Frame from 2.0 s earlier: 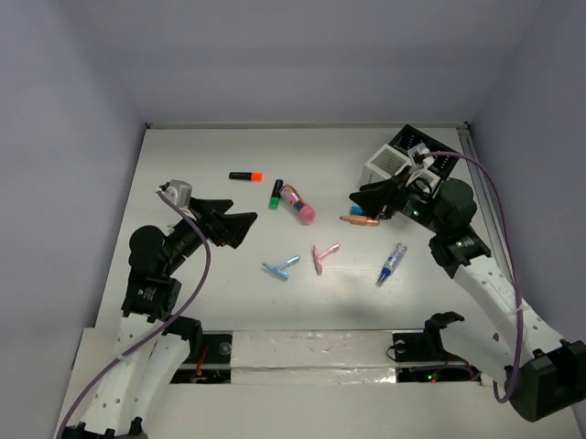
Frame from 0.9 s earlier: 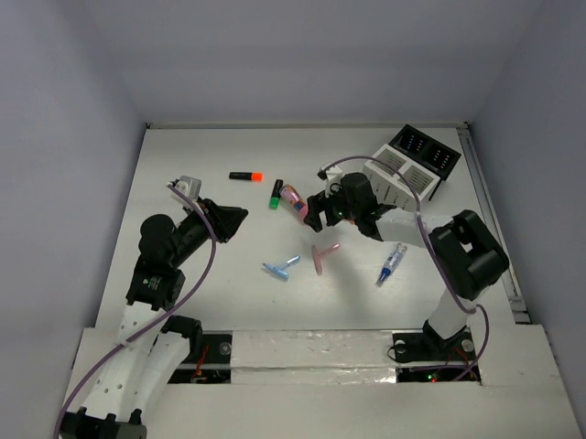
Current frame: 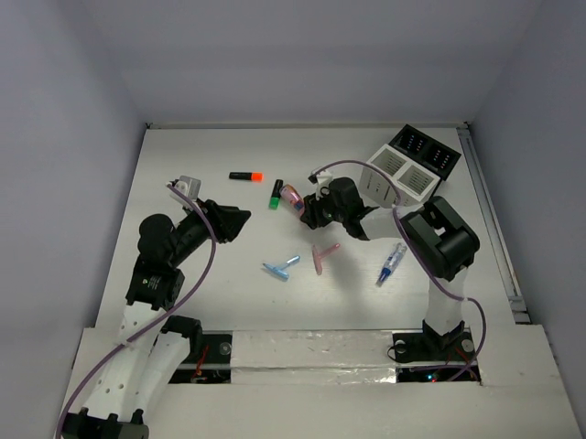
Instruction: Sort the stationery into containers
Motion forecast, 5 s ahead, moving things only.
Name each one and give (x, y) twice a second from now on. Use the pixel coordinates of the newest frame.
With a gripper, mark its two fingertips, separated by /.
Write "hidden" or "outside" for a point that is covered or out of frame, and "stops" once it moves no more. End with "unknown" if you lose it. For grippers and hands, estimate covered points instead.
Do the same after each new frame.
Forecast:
pink-capped tube: (298, 204) (304, 185) (337, 142) (394, 123) (406, 131) (415, 140) stops
robot's left gripper: (239, 207)/(249, 211) (239, 208)/(249, 211) (241, 211)/(252, 216) (243, 222)/(254, 233) (240, 224)/(251, 235) (241, 225)/(252, 236) (243, 225)/(254, 235) (243, 224)/(255, 234) stops
robot's right gripper: (300, 218)/(309, 212) (306, 198)/(317, 192) (341, 155)/(354, 151) (409, 127)/(423, 131) (414, 139)/(426, 146) (412, 142)/(424, 149) (413, 144)/(425, 151) (414, 145)/(425, 151) (415, 137)/(427, 145) (411, 133)/(425, 142) (397, 200)/(404, 202)

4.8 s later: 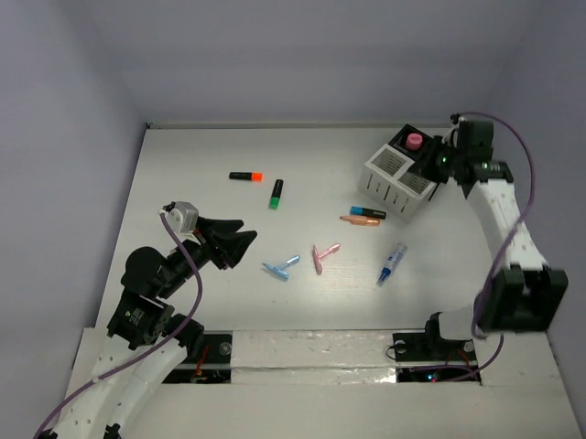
clear bottle with blue cap: (392, 263) (392, 263) (384, 260) (353, 256) (307, 253) (303, 251) (299, 248) (294, 239) (285, 219) (280, 216) (279, 216)
robot's left gripper: (244, 221)/(256, 229) (245, 221)/(256, 230) (244, 221)/(256, 230) (254, 215)/(272, 224) (274, 222)/(287, 223) (277, 226)/(290, 225) (283, 227)/(290, 226) (282, 222)/(286, 222) (264, 201)/(266, 201) (261, 200)/(260, 201) (261, 200)/(260, 200)
robot's right gripper: (409, 168)/(410, 169) (392, 239)/(413, 249) (381, 256)/(397, 264) (358, 256)/(366, 256) (304, 259)/(309, 253) (297, 257)/(301, 251) (293, 253)/(297, 246) (290, 248)/(299, 233) (312, 215)/(331, 204) (296, 219)/(301, 213) (288, 223)/(289, 214)

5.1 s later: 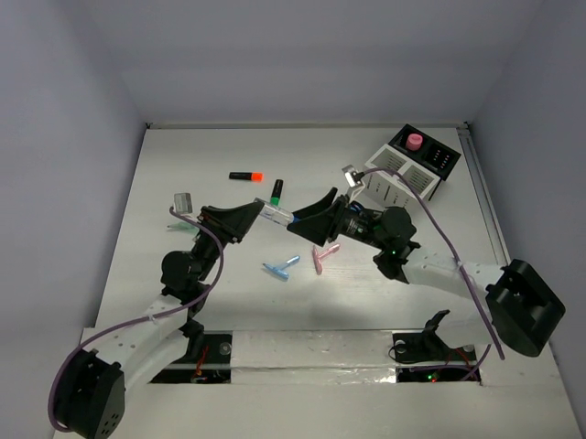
clear bottle with blue cap: (279, 216) (278, 217) (279, 218) (360, 145) (392, 148) (425, 152) (440, 154) (431, 156) (425, 157) stops
robot's left gripper: (261, 201)/(261, 201) (261, 202)/(260, 202) (261, 206)/(261, 206) (235, 205)/(253, 210) (234, 231)/(258, 249) (230, 235)/(255, 255) (231, 235)/(255, 255) (233, 234)/(258, 254) (236, 230)/(258, 242) (239, 225)/(246, 227) (235, 223)/(242, 224)
robot's right gripper: (287, 223)/(288, 214) (279, 224)/(280, 217) (280, 221)/(282, 218) (353, 148)/(361, 148) (433, 150)/(442, 155) (442, 143)/(450, 149) (442, 153)/(449, 158) (438, 139)/(455, 151) (329, 173)/(329, 173) (287, 262)/(298, 250) (287, 265)/(296, 249)

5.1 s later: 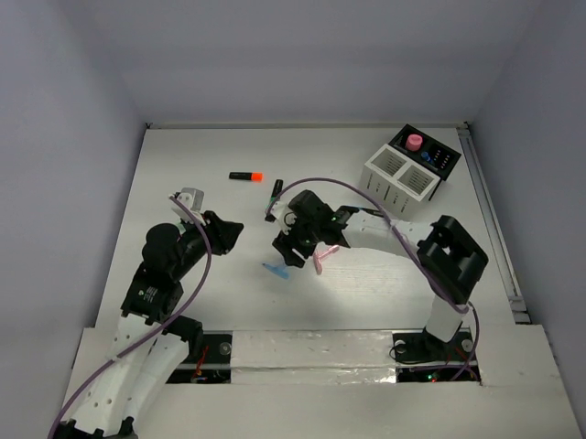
light blue folding pen: (282, 268) (277, 263) (261, 241) (259, 241) (258, 241) hidden hidden hidden (261, 237) (264, 234) (281, 227)
robot's left gripper: (235, 223)/(242, 224) (235, 223)/(242, 224) (235, 223)/(242, 224) (232, 221)/(238, 222) (229, 220)/(235, 221) (229, 220)/(235, 221) (228, 220)/(235, 221) (228, 220)/(235, 221) (229, 220)/(236, 221) (230, 220)/(237, 221) (250, 237)/(261, 237)
robot's right gripper: (286, 264)/(295, 247) (291, 266)/(295, 256) (291, 263)/(291, 263) (255, 278)/(265, 266) (235, 270)/(254, 260) (247, 256)/(271, 247) (251, 252)/(276, 242) (254, 258)/(271, 250) (260, 252)/(268, 249) (271, 249)/(274, 248) (296, 241)/(298, 239)

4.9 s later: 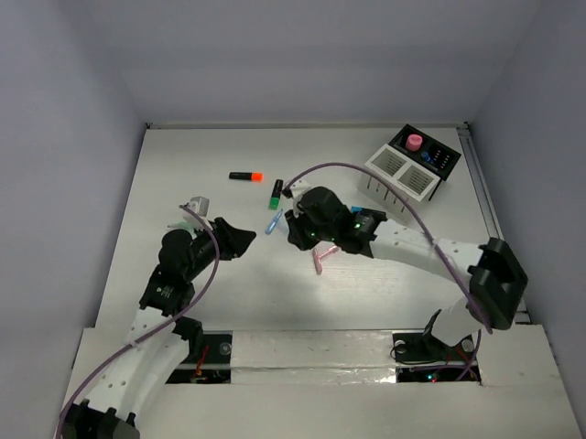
light blue folding pen: (279, 225) (288, 235) (292, 240) (294, 240) (295, 239) (293, 241) (292, 244) (292, 251) (292, 248) (291, 243) (288, 237)
robot's left gripper: (245, 233)/(254, 232) (279, 243)/(291, 248) (281, 241)/(294, 245) (285, 241)/(290, 243) (279, 239)/(283, 241) (277, 241)/(281, 243) (276, 237)/(278, 241) (280, 247)/(281, 251) (282, 242)/(284, 246) (283, 234)/(285, 238) (281, 227)/(283, 231)
robot's right gripper: (289, 239)/(291, 237) (304, 251)/(306, 250) (304, 252)/(306, 250) (306, 252)/(308, 250) (312, 244)/(314, 242) (310, 246)/(311, 244) (308, 247)/(307, 245) (308, 251)/(306, 247) (304, 246)/(303, 243) (300, 247)/(299, 244) (297, 242)/(297, 239)

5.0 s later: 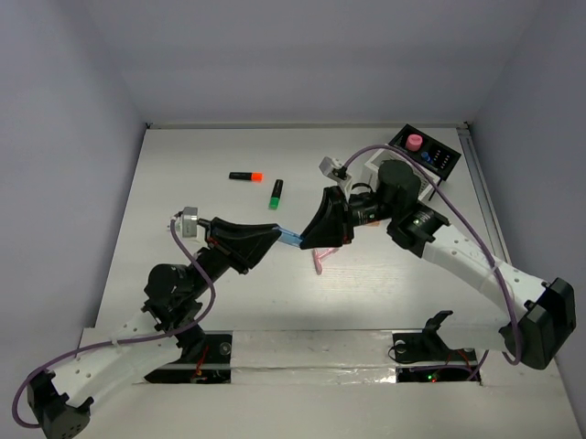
light blue folding pen: (288, 237) (279, 222) (276, 204) (340, 168) (385, 156) (391, 161) (385, 166) hidden hidden hidden hidden
robot's left gripper: (281, 227)/(283, 231) (274, 217)/(275, 221) (288, 243)/(297, 255) (278, 244)/(291, 259) (293, 256)/(310, 270) (291, 255)/(309, 269) (290, 257)/(308, 270) (293, 256)/(301, 260) (293, 262)/(301, 266) (306, 266)/(322, 273) (312, 266)/(327, 270)
robot's right gripper: (297, 242)/(297, 239) (291, 220)/(290, 218) (289, 201)/(290, 198) (333, 166)/(335, 165) (393, 152)/(397, 152) (396, 154)/(400, 154) (385, 149)/(402, 150) (333, 234)/(334, 234) (324, 254)/(344, 251) (325, 239)/(345, 235) (328, 243)/(348, 239)

